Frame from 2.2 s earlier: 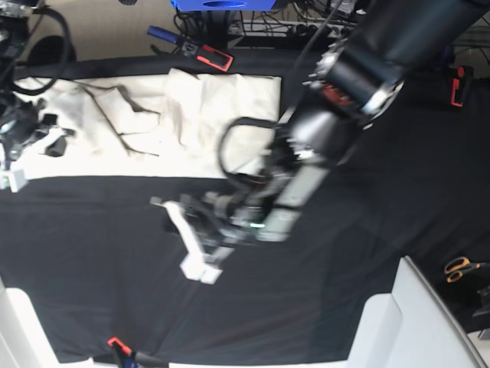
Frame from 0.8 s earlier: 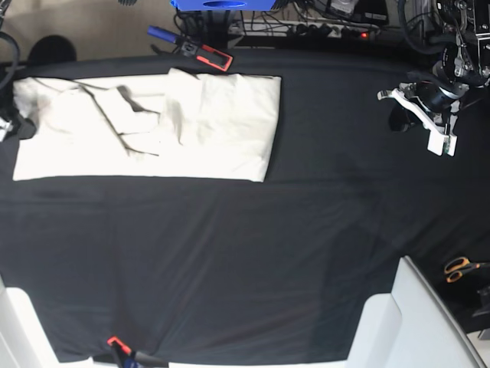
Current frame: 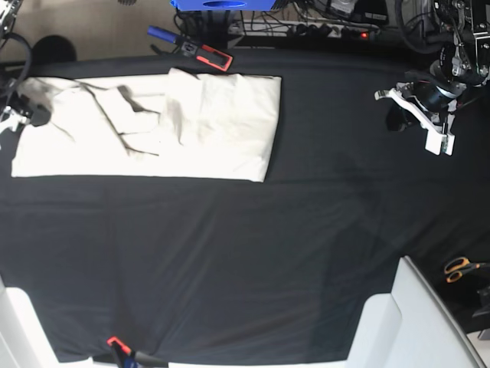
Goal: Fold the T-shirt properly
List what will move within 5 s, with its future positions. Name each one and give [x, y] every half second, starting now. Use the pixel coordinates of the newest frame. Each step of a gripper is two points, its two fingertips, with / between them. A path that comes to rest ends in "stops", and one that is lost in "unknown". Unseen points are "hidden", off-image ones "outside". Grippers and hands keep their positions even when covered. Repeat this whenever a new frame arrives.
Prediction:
white T-shirt: [147, 127] [143, 133] [137, 136] [144, 135] [159, 134] [175, 133] [177, 133] [180, 133] stops
robot's left gripper: [390, 128]/[389, 128] [389, 127]/[388, 127] [390, 126]/[389, 126] [389, 126]/[389, 126] [389, 125]/[388, 125] [389, 125]/[388, 125] [398, 112]/[397, 111] [397, 101]/[396, 101] stops
robot's right gripper: [45, 125]/[39, 121] [39, 156]/[37, 155] [21, 145]/[20, 143] [44, 155]/[42, 154] [92, 150]/[89, 150] [157, 137]/[153, 137] [180, 134]/[176, 133] [211, 132]/[207, 132] [210, 139]/[207, 138] [216, 139]/[213, 139] [238, 148]/[200, 141]

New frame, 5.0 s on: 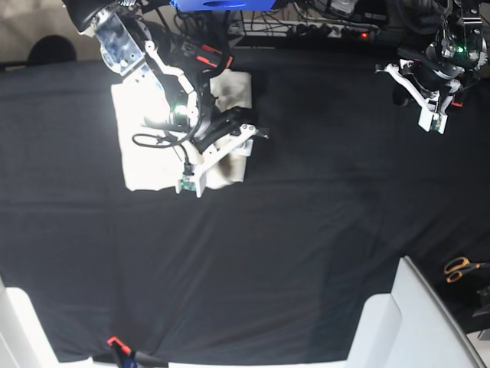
white T-shirt: [183, 132] [186, 131] [187, 131] [187, 131] [187, 131] [187, 131] [186, 130] [195, 135] [220, 153] [223, 167] [213, 174]
robot's left gripper: [397, 102]/[397, 102] [398, 102]/[397, 102] [416, 108]/[415, 108] [332, 120]/[314, 114] [276, 132]/[255, 131] [241, 129]/[221, 130] [221, 123]/[216, 123] [232, 137]/[229, 136] [244, 162]/[242, 158] [255, 203]/[255, 199] [214, 208]/[214, 203]
robot's right gripper: [238, 148]/[200, 141] [198, 150]/[196, 150] [183, 121]/[182, 121] [108, 148]/[107, 147] [98, 138]/[98, 138] [98, 137]/[97, 137] [93, 139]/[92, 139] [88, 141]/[88, 141] [76, 148]/[75, 148] [75, 148]/[75, 148] [75, 155]/[74, 154]

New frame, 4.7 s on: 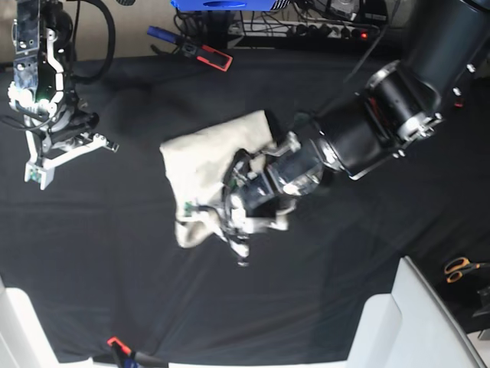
white T-shirt: [224, 175] [205, 173] [209, 181] [213, 190] [215, 199] [216, 207] [216, 209] [216, 209] [216, 207] [217, 206] [218, 202]
robot's left gripper: [234, 214]/[234, 209] [206, 204]/[206, 200] [212, 202]/[212, 198] [220, 238]/[220, 218] [224, 289]/[220, 268] [218, 260]/[216, 239] [222, 198]/[222, 197] [236, 175]/[236, 175] [246, 157]/[246, 156] [239, 162]/[239, 162] [271, 196]/[271, 196]
robot's right gripper: [75, 151]/[75, 151] [75, 154]/[74, 154] [75, 154]/[75, 154] [75, 154]/[75, 154] [76, 153]/[76, 153] [76, 154]/[76, 153] [77, 152]/[77, 152] [78, 151]/[77, 151] [79, 146]/[78, 145] [78, 144]/[77, 143] [161, 157]/[160, 157]

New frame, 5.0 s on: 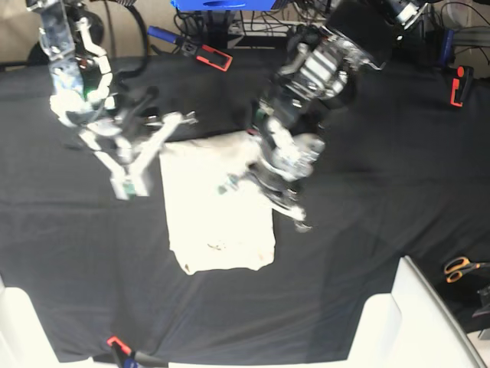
robot's left gripper: [271, 196]/[271, 196] [423, 110]/[422, 110] [424, 108]/[424, 108] [421, 107]/[420, 107] [421, 107]/[420, 107] [420, 107]/[420, 107] [382, 124]/[382, 124] [337, 173]/[336, 172] [288, 181]/[287, 180] [255, 184]/[255, 184] [258, 181]/[258, 181]
robot's right gripper: [161, 157]/[160, 157] [223, 187]/[222, 188] [166, 187]/[166, 187] [154, 185]/[153, 185] [175, 174]/[175, 174] [162, 156]/[162, 156] [190, 165]/[189, 165] [175, 181]/[174, 181] [173, 182]/[172, 182] [172, 179]/[172, 180] [173, 177]/[172, 177]

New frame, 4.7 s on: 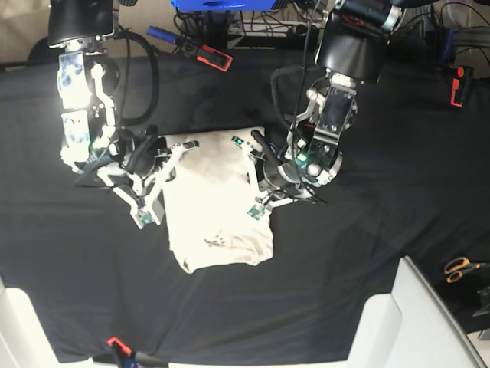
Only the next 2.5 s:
robot's left gripper: [254, 181]/[253, 181] [275, 201]/[275, 201] [344, 85]/[344, 84] outside outside [309, 0]/[309, 0]
robot's right gripper: [173, 179]/[172, 180] [166, 176]/[165, 176] [119, 114]/[118, 114] [97, 11]/[96, 11] outside [130, 6]/[130, 6]

